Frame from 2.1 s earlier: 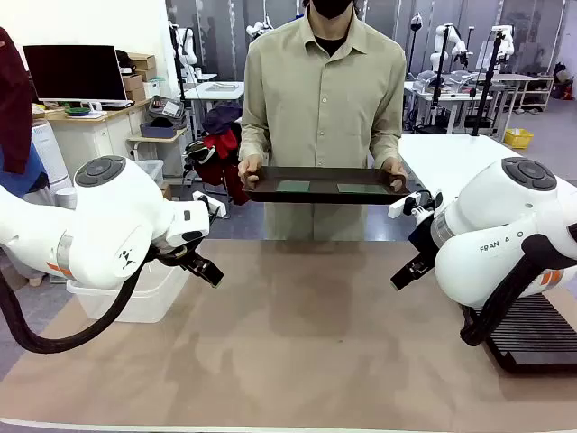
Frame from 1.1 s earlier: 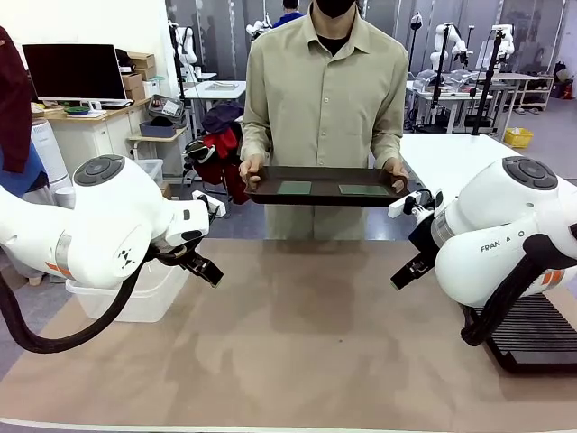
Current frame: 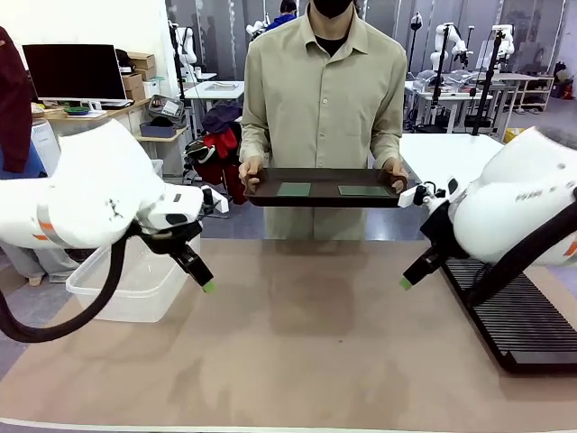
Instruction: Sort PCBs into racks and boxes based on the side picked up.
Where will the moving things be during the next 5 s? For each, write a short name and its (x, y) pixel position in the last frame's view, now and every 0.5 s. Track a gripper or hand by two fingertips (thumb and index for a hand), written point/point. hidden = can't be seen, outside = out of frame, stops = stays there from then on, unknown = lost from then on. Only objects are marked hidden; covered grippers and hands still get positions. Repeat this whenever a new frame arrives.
hand on the left: (252, 174)/(258, 181) (251, 174)/(258, 181) (252, 174)/(259, 181) (251, 172)/(257, 180) (250, 173)/(257, 180) (252, 173)/(258, 180) (252, 174)/(259, 181) (252, 174)/(258, 181) (257, 177)/(253, 187) (260, 180)/(253, 187) (261, 182)/(253, 188)
robot's left gripper: (209, 290)/(190, 268) (199, 251)/(187, 229) (194, 209)/(185, 188) (194, 210)/(185, 188) (178, 188)/(175, 168) (158, 159)/(158, 136) (157, 153)/(154, 128) (159, 144)/(153, 120) (163, 127)/(153, 104) (169, 136)/(159, 115) (168, 132)/(158, 110)
robot's right gripper: (429, 268)/(405, 286) (453, 240)/(435, 256) (472, 195)/(462, 209) (471, 196)/(460, 211) (494, 167)/(489, 183) (513, 132)/(508, 148) (514, 129)/(508, 145) (516, 126)/(509, 142) (518, 105)/(511, 120) (520, 96)/(509, 109) (519, 95)/(509, 109)

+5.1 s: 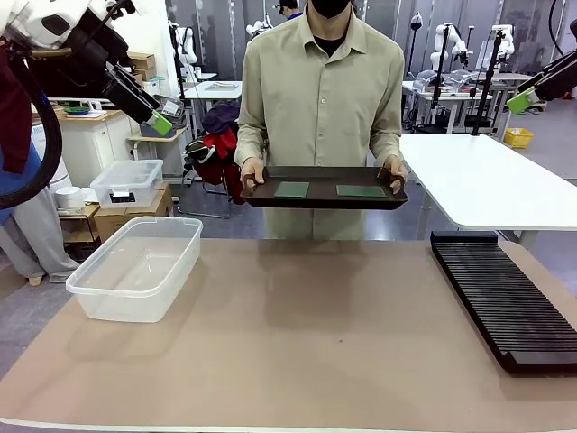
dark brown tray: (325, 188) (321, 183) (314, 187) (304, 188) (293, 188) (282, 188) (289, 187) (295, 186) (300, 188) (305, 191) (309, 194)
large green circuit board: (361, 190) (358, 185) (352, 188) (363, 175) (378, 158) (393, 140) (400, 145) (407, 150) (411, 154) (414, 156) (417, 158)
small green circuit board: (291, 189) (289, 185) (285, 188) (275, 189) (264, 190) (253, 190) (259, 190) (264, 189) (269, 190) (273, 193) (277, 195)
hand on the left: (261, 182)/(252, 188) (259, 180)/(250, 183) (256, 181)/(246, 184) (247, 182)/(236, 185) (236, 182)/(225, 186) (225, 183)/(214, 187) (231, 183)/(219, 186) (237, 182)/(224, 184) (241, 183)/(229, 185) (245, 185)/(233, 188) (248, 186)/(237, 189)
hand on the right: (395, 174)/(390, 186) (377, 178)/(363, 186) (367, 183)/(347, 189) (374, 170)/(363, 177) (385, 153)/(383, 160) (395, 136)/(404, 144) (401, 140)/(410, 149) (406, 144)/(416, 153) (410, 147)/(421, 155) (413, 149)/(427, 156) (416, 150)/(432, 156)
robot's right gripper: (519, 95)/(509, 109) (519, 95)/(509, 109) (519, 95)/(509, 109) (519, 95)/(509, 109) (519, 95)/(509, 109) (519, 95)/(509, 109) (519, 95)/(509, 109) (519, 95)/(509, 109) (519, 95)/(509, 109) (509, 108)/(501, 111) (498, 131)/(494, 103)

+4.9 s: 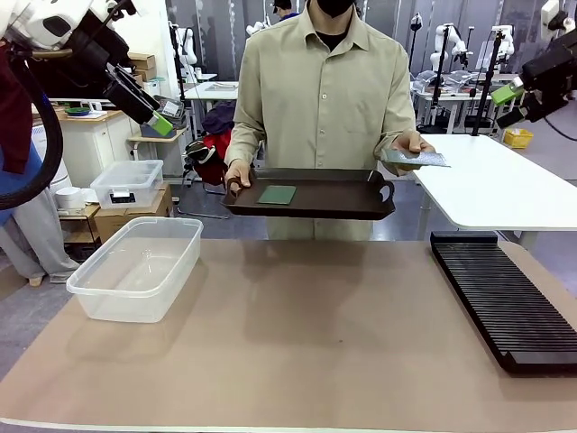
dark brown tray: (308, 194) (311, 194) (311, 197) (311, 198) (310, 197) (310, 196) (311, 196) (309, 196) (306, 198) (302, 200) (298, 201)
large green circuit board: (416, 158) (420, 157) (421, 160) (423, 161) (426, 161) (426, 161) (429, 160) (431, 158) stops
small green circuit board: (277, 195) (279, 195) (279, 198) (279, 198) (279, 198) (279, 197) (279, 196) (278, 196) (274, 198) (271, 200) (267, 202)
hand on the left: (248, 186)/(236, 189) (250, 186)/(238, 190) (250, 188)/(238, 191) (250, 189)/(238, 192) (249, 188)/(237, 191) (249, 188)/(237, 191) (249, 187)/(238, 190) (249, 187)/(237, 190) (245, 188)/(234, 191) (242, 189)/(230, 193) (237, 191)/(226, 195)
hand on the right: (416, 151)/(431, 156) (418, 150)/(434, 156) (419, 152)/(435, 157) (421, 152)/(436, 158) (422, 152)/(437, 158) (423, 152)/(437, 158) (424, 151)/(436, 157) (428, 149)/(437, 155) stops
robot's right gripper: (498, 126)/(493, 102) (496, 144)/(491, 108) (494, 141)/(489, 105) (474, 156)/(472, 114) (459, 172)/(459, 129) (438, 166)/(439, 150) (437, 160)/(437, 158) (440, 156)/(440, 155) stops

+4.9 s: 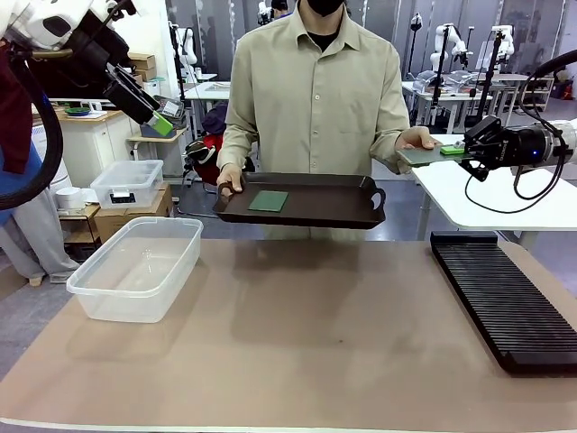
dark brown tray: (299, 200) (292, 202) (294, 204) (302, 198) (312, 194) (321, 191) stops
large green circuit board: (434, 155) (434, 155) (434, 154) (445, 150) (470, 156) (499, 169) (499, 182) (500, 210) (499, 225) (495, 230) (489, 239)
small green circuit board: (269, 201) (261, 203) (261, 207) (269, 200) (279, 196) (288, 193) stops
hand on the left: (239, 190)/(227, 194) (231, 194)/(219, 198) (228, 198)/(217, 202) (238, 192)/(227, 196) (248, 188)/(238, 191) (257, 184)/(247, 188) stops
hand on the right: (430, 147)/(438, 152) (429, 147)/(437, 152) (424, 148)/(438, 189) (391, 172)/(402, 194) (374, 185)/(384, 196) (381, 180)/(391, 192) (384, 175)/(393, 188) stops
robot's right gripper: (442, 154)/(443, 153) (442, 154)/(443, 153) (442, 154)/(443, 153) (443, 153)/(443, 152) (490, 154)/(491, 154) (510, 170)/(510, 170) (505, 174)/(505, 174) (509, 217)/(509, 217) (509, 223)/(509, 223) (500, 231)/(501, 231) (493, 240)/(493, 241)

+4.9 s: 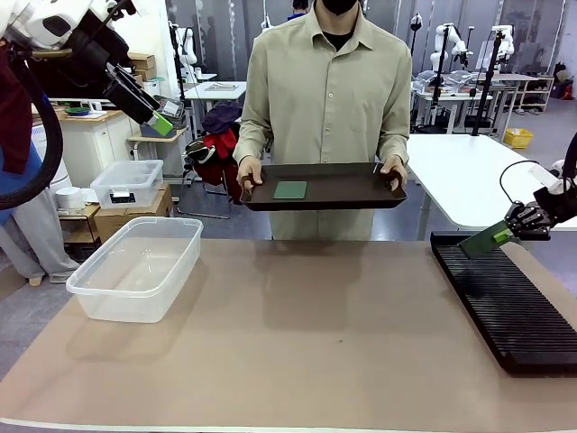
large green circuit board: (489, 239) (489, 240) (489, 244) (489, 244) (489, 244) (488, 244) (488, 250) stops
robot's right gripper: (493, 239)/(494, 240) (493, 240)/(494, 241) (493, 244)/(494, 244) (494, 245)/(494, 246) (493, 244)/(494, 244) (492, 244)/(493, 244) (492, 250)/(493, 251) stops

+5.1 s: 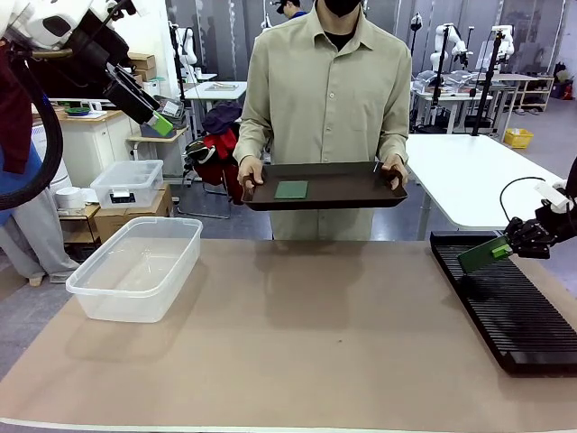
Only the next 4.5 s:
large green circuit board: (488, 253) (487, 253) (489, 256) (494, 264) stops
robot's right gripper: (492, 253)/(492, 254) (491, 254)/(491, 255) (491, 256)/(497, 262) (491, 256)/(508, 274) (493, 246)/(515, 269) (500, 223)/(521, 246) (500, 214)/(520, 238) (501, 211)/(520, 235) (501, 175)/(515, 197) (515, 152)/(520, 162)

